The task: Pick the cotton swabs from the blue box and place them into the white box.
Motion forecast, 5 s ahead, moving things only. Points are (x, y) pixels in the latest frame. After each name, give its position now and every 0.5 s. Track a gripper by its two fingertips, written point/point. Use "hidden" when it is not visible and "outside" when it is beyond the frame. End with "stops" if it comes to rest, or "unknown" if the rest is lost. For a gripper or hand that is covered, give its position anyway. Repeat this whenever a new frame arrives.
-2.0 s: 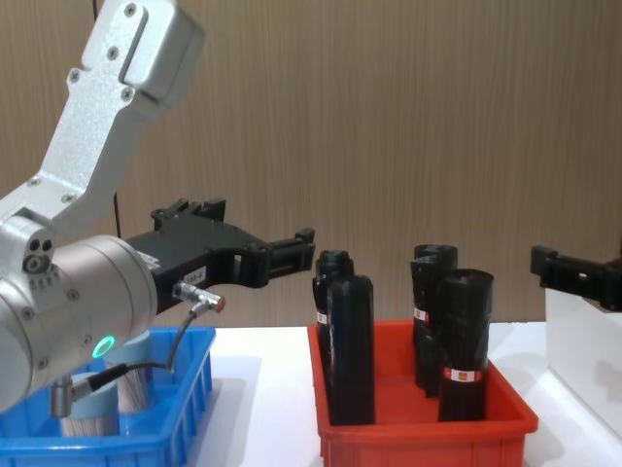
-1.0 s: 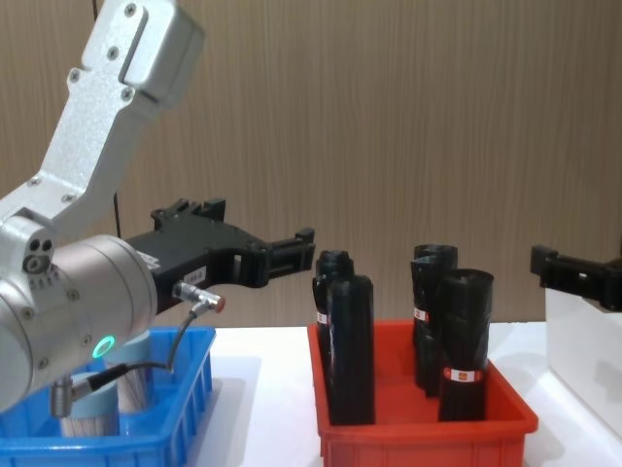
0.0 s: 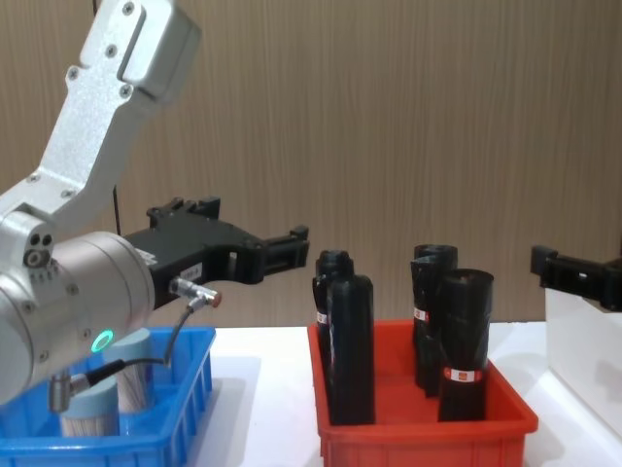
clear jar of sticks with blue lid: (89, 417) (89, 417) (89, 417) (89, 417) (89, 417) (90, 417) (92, 417) (105, 390) (121, 356) (138, 323) (208, 276)
left gripper: (301, 243)/(211, 212) (267, 249)/(179, 230) (216, 269)/(126, 262) (168, 298)/(77, 301) (136, 345)/(50, 349) (125, 378)/(50, 381) (126, 388)/(59, 389) (136, 361)/(74, 361) (147, 325)/(91, 324) (159, 289)/(108, 287) (229, 238)/(181, 236)

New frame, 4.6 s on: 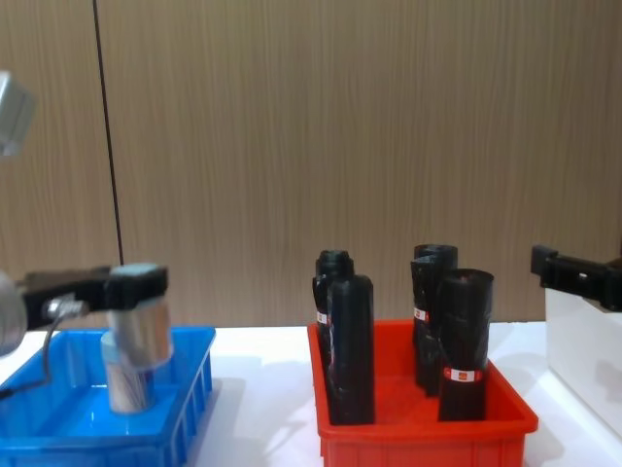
clear jar of sticks with blue lid: (141, 316) (224, 266) (308, 216) (383, 173) (416, 160) (427, 155) (430, 154) stops
left gripper: (161, 282)/(112, 279) (245, 227)/(198, 225) (329, 172)/(285, 170) (406, 124)/(364, 123) (441, 111)/(400, 111) (452, 106)/(412, 107) (455, 105)/(415, 106) stops
right gripper: (538, 261)/(620, 245) (538, 261)/(620, 245) (538, 261)/(620, 245) (538, 261)/(620, 245) (531, 265)/(617, 247) (518, 270)/(601, 250) (501, 262)/(580, 243) (484, 246)/(560, 228) (467, 229)/(540, 213) (443, 215)/(515, 199) (418, 207)/(487, 191)

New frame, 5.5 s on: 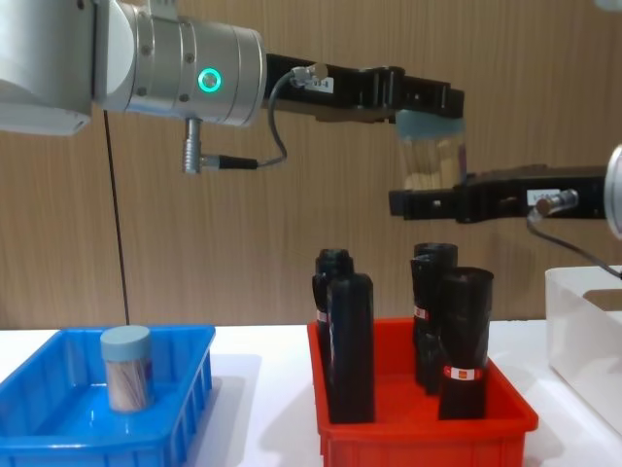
clear jar of sticks with blue lid: (431, 154) (428, 152) (428, 150) (429, 147) (452, 160) (498, 176) (571, 191) (620, 207) hidden hidden hidden
left gripper: (458, 104)/(417, 105) (455, 104)/(415, 105) (462, 103)/(408, 107) (467, 102)/(396, 112) stops
right gripper: (396, 203)/(459, 187) (393, 199)/(439, 187) (388, 191)/(436, 179) (389, 187)/(438, 176) (414, 198)/(463, 187) (461, 211)/(512, 201) (536, 223)/(588, 214) (601, 245)/(620, 237) outside outside outside

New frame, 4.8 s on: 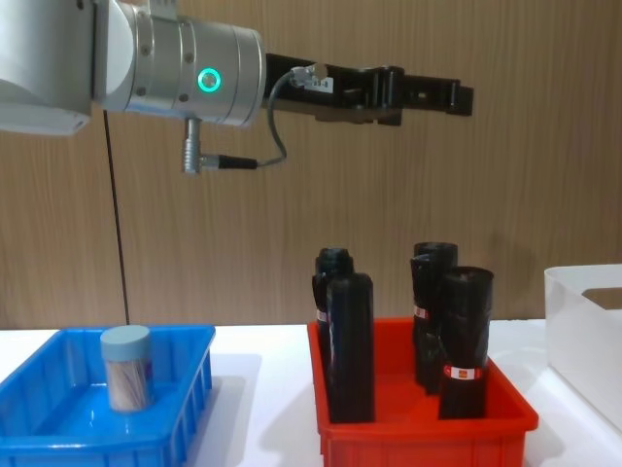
left gripper: (467, 101)/(394, 113) (467, 101)/(394, 113) (464, 107)/(390, 117) (439, 139)/(365, 139) (391, 192)/(314, 178) (348, 227)/(268, 202) (316, 242)/(228, 211) (308, 245)/(218, 213) stops
right gripper: outside outside outside outside (585, 248)/(620, 236) (549, 257)/(620, 243) (539, 261)/(620, 245) (535, 263)/(620, 248) (517, 272)/(600, 257) (466, 301)/(547, 277) (443, 325)/(505, 302)

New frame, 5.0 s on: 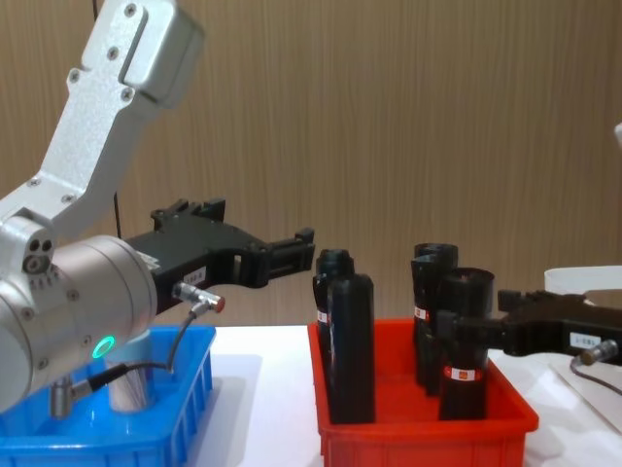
black garbage bag roll: (466, 344) (466, 344) (466, 342) (462, 341) (460, 341) (456, 314) (483, 219) (542, 153) (609, 169) hidden hidden
right gripper: (443, 325)/(505, 302) (446, 333)/(505, 311) (454, 333)/(512, 314) (444, 322)/(490, 306) (434, 313)/(473, 302) (432, 277)/(472, 268) (464, 182)/(504, 175) (521, 116)/(566, 113) (598, 131)/(613, 129) outside outside

